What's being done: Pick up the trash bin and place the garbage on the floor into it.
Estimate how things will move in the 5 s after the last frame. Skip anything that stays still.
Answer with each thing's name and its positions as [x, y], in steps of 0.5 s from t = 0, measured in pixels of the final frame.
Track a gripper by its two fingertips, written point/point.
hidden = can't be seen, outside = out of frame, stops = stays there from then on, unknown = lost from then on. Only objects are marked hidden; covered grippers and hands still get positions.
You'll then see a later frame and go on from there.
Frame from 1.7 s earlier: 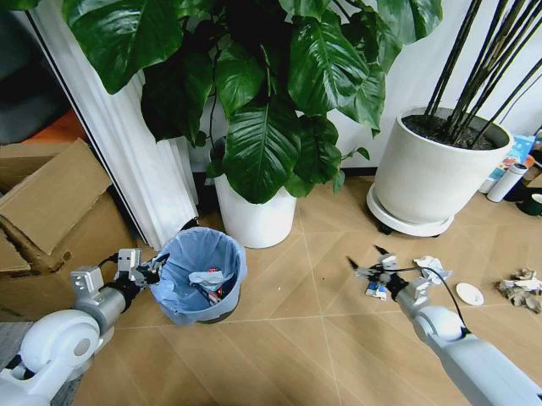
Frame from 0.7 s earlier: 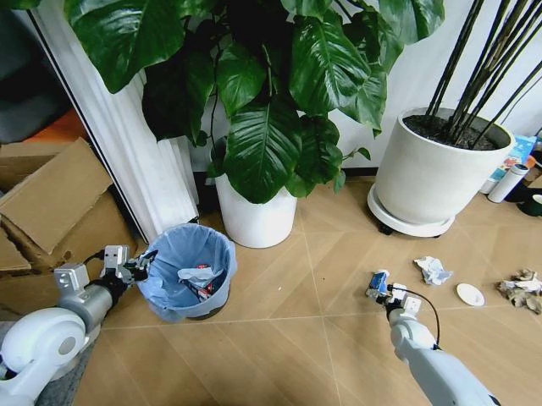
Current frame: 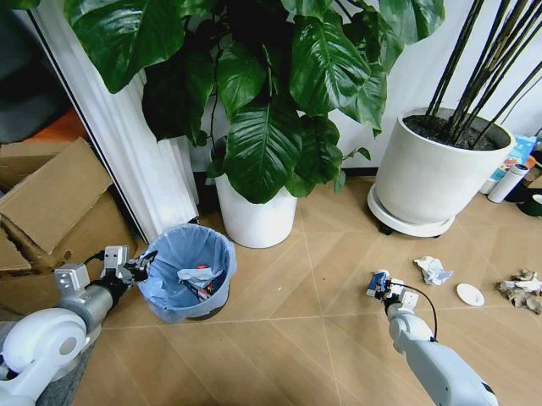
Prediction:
trash bin with blue liner: [187, 273] [189, 276] [192, 279] [197, 284] [199, 285] [201, 283] [197, 279] [191, 275] [183, 272] [176, 272] [177, 272]
blue and white carton: [378, 284] [357, 264] [323, 245] [246, 235] [209, 247] [211, 280] [209, 284] [205, 280] [199, 276] [192, 275] [193, 275]
robot's left gripper: [152, 253]/[153, 253] [155, 257]/[155, 257] [157, 259]/[157, 259] [164, 264]/[164, 264] [165, 264]/[165, 264] [168, 262]/[168, 262] [167, 261]/[167, 261] [156, 257]/[157, 257] [143, 254]/[143, 254] [138, 257]/[138, 257] [138, 256]/[138, 256]
robot's right gripper: [383, 284]/[377, 282] [385, 281]/[385, 281] [334, 245]/[334, 245] [259, 231]/[259, 232] [224, 248]/[224, 248] [220, 240]/[218, 247] [240, 226]/[231, 247] [333, 237]/[311, 248] [405, 254]/[376, 257] [431, 270]/[400, 268] [424, 275]/[394, 271]

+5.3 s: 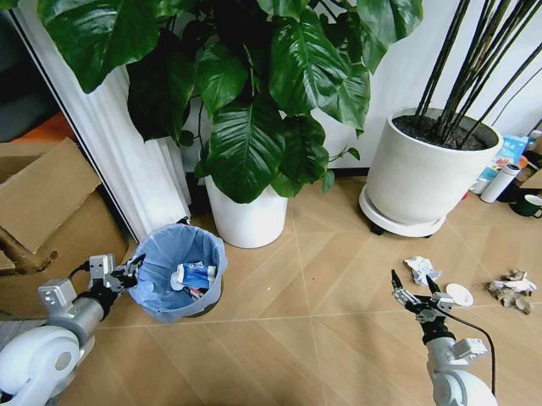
trash bin with blue liner: [178, 272] [179, 273] [179, 273] [179, 273] [180, 273] [180, 273] [181, 274] [182, 274] [185, 278] [186, 282] [186, 283]
blue and white carton: [194, 276] [195, 277] [195, 276] [195, 276] [195, 276] [195, 276] [196, 277] [196, 277] [199, 282] [200, 286] [199, 287]
crumpled white paper: [422, 270] [412, 271] [399, 274] [385, 278] [371, 282] [354, 287] [337, 293] [319, 299] [311, 300] stops
white round lid: [459, 294] [450, 295] [436, 299] [421, 303] [407, 307] [389, 313] [371, 319] [353, 326] [344, 328] stops
crumpled brown and white paper: [512, 291] [504, 291] [490, 295] [476, 299] [462, 304] [446, 310] [429, 316] [412, 321] [405, 323] stops
robot's left gripper: [140, 257]/[140, 257] [142, 258]/[142, 258] [142, 258]/[142, 258] [142, 258]/[142, 258] [141, 257]/[142, 257] [142, 257]/[142, 257] [142, 257]/[142, 257] [144, 258]/[144, 258] [149, 260]/[149, 260] [152, 264]/[152, 264] [151, 265]/[151, 265]
robot's right gripper: [424, 276]/[395, 272] [424, 277]/[395, 273] [425, 277]/[396, 273] [425, 277]/[396, 274] [424, 277]/[395, 273] [423, 277]/[395, 274] [420, 277]/[391, 275] [417, 280]/[388, 279] [384, 294]/[358, 295] [343, 304]/[319, 311] [335, 303]/[312, 312]

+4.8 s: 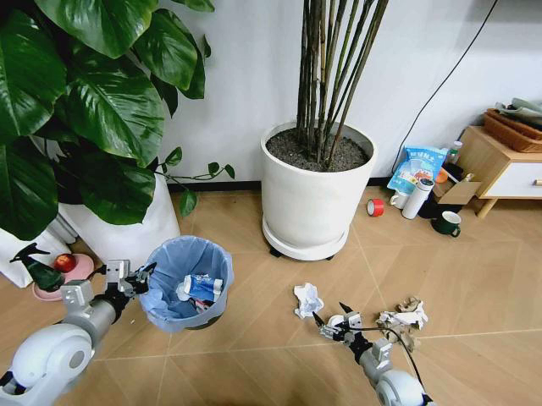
trash bin with blue liner: [187, 283] [185, 282] [183, 281] [183, 281] [194, 283] [210, 285] [217, 284] [222, 283] [227, 282] [228, 278] [220, 277]
blue and white carton: [200, 288] [198, 286] [197, 284] [196, 284] [207, 288] [222, 290] [229, 290] [234, 289] [240, 288] hidden hidden
crumpled white paper: [308, 300] [308, 299] [308, 298] [306, 298] [315, 284] [305, 261] [281, 255] [255, 254] [229, 252] [237, 281] [232, 286]
robot's left gripper: [152, 265]/[152, 265] [150, 264]/[150, 264] [147, 262]/[147, 262] [146, 262]/[146, 262] [159, 263]/[159, 263] [179, 264]/[179, 264] [188, 263]/[188, 263] [195, 258]/[195, 258] [199, 256]/[199, 256] [199, 255]/[199, 255] [189, 255]/[189, 255]
robot's right gripper: [337, 304]/[315, 313] [330, 299]/[308, 308] [315, 302]/[304, 307] [310, 304]/[310, 304] [318, 290]/[318, 290] [320, 270]/[320, 270] [279, 252]/[279, 252] [250, 246]/[250, 246] [245, 256]/[244, 258] [250, 252]/[244, 268] [303, 247]/[285, 264]

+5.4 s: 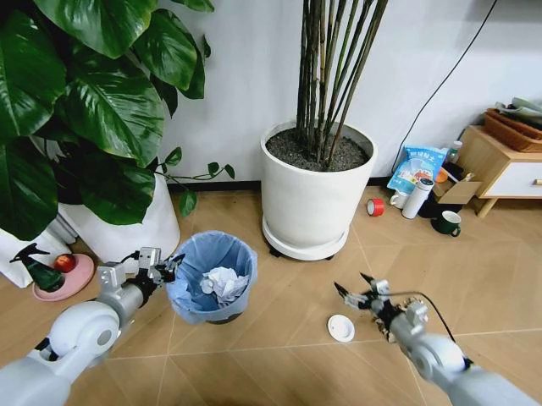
trash bin with blue liner: [213, 277] [210, 277] [208, 277] [205, 273] [204, 271] [203, 271] [205, 272] [209, 279] [218, 287] [228, 288] [230, 285]
crumpled white paper: [224, 285] [223, 285] [221, 284] [218, 280] [217, 279] [217, 278] [218, 280] [223, 287] [230, 295] [239, 297] [242, 295]
white round lid: [341, 328] [341, 328] [341, 328] [341, 328] [341, 328] [343, 330] [341, 323] [330, 297] [300, 258] [259, 234] [242, 252]
robot's left gripper: [181, 256]/[181, 256] [174, 259]/[174, 259] [175, 256]/[175, 256] [173, 254]/[173, 254] [170, 252]/[170, 252] [169, 251]/[169, 251] [170, 252]/[170, 252] [176, 257]/[176, 257] [187, 263]/[187, 263] [198, 264]/[198, 264] [201, 260]/[201, 260]
robot's right gripper: [357, 272]/[335, 282] [376, 309]/[352, 316] [375, 324]/[351, 331] [366, 319]/[344, 327] [359, 318]/[341, 324] [351, 324]/[346, 326] [346, 324]/[346, 324] [338, 292]/[337, 292] [308, 250]/[308, 250] [261, 222]/[261, 222] [243, 239]/[242, 239]

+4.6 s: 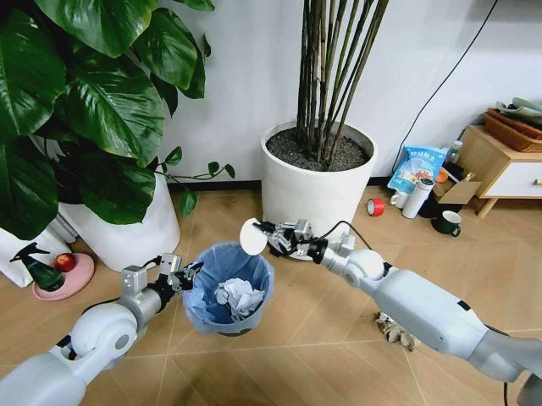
trash bin with blue liner: [229, 288] [230, 284] [228, 281] [226, 278] [222, 274] [219, 270] [219, 272] [218, 272] [217, 270] stops
crumpled white paper: [240, 298] [242, 294] [240, 291] [237, 288] [234, 283] [232, 278] [231, 280] [231, 279] [229, 277] stops
white round lid: [253, 236] [239, 256] [241, 267] [244, 280] [229, 288] [212, 292] [212, 294] [211, 294] [209, 292] stops
robot's left gripper: [199, 264]/[199, 264] [201, 260]/[201, 260] [199, 257]/[199, 257] [195, 255]/[195, 255] [188, 248]/[188, 248] [188, 248]/[188, 248] [187, 250]/[187, 250] [186, 249]/[186, 249] [186, 248]/[186, 248] [181, 247]/[182, 247] [180, 248]/[180, 248]
robot's right gripper: [257, 224]/[257, 224] [241, 244]/[241, 244] [244, 244]/[238, 258] [255, 245]/[245, 273] [264, 247]/[254, 276] [290, 245]/[278, 271] [311, 251]/[298, 276] [372, 272]/[355, 292] [421, 301]/[395, 310] [416, 316]/[391, 323] [403, 311]/[379, 316]

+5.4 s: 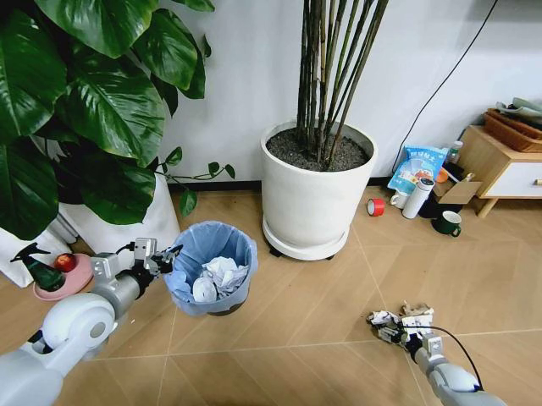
trash bin with blue liner: [211, 268] [211, 267] [214, 271] [217, 274] [225, 279] [240, 284] [247, 281] [246, 277] [244, 274] [242, 274] [239, 276]
crumpled white paper: [224, 275] [224, 275] [228, 278] [231, 281] [238, 287] [252, 291] [259, 290] [257, 286] [256, 283] [253, 284] [249, 285]
white round lid: [204, 291] [204, 290] [207, 293] [210, 297] [217, 301] [230, 304] [238, 301] [237, 297] [236, 293] [233, 294] [229, 296]
crumpled brown and white paper: [401, 325] [400, 327] [378, 308] [355, 289] [330, 261] [295, 233] [267, 236] [260, 251] [254, 267] stops
robot's left gripper: [178, 247]/[178, 247] [178, 247]/[178, 247] [179, 248]/[179, 248] [181, 252]/[182, 252] [192, 256]/[192, 256] [210, 262]/[210, 262] [219, 253]/[219, 253] [220, 250]/[220, 250] [219, 248]/[219, 248] [213, 248]/[214, 248] [212, 251]/[212, 251]
robot's right gripper: [397, 315]/[375, 320] [391, 316]/[381, 318] [387, 316]/[386, 316] [367, 294]/[367, 294] [326, 241]/[326, 241] [296, 217]/[296, 217] [256, 228]/[256, 228] [250, 246]/[250, 246] [254, 250]/[249, 261] [271, 234]/[260, 258] [281, 219]/[268, 242]

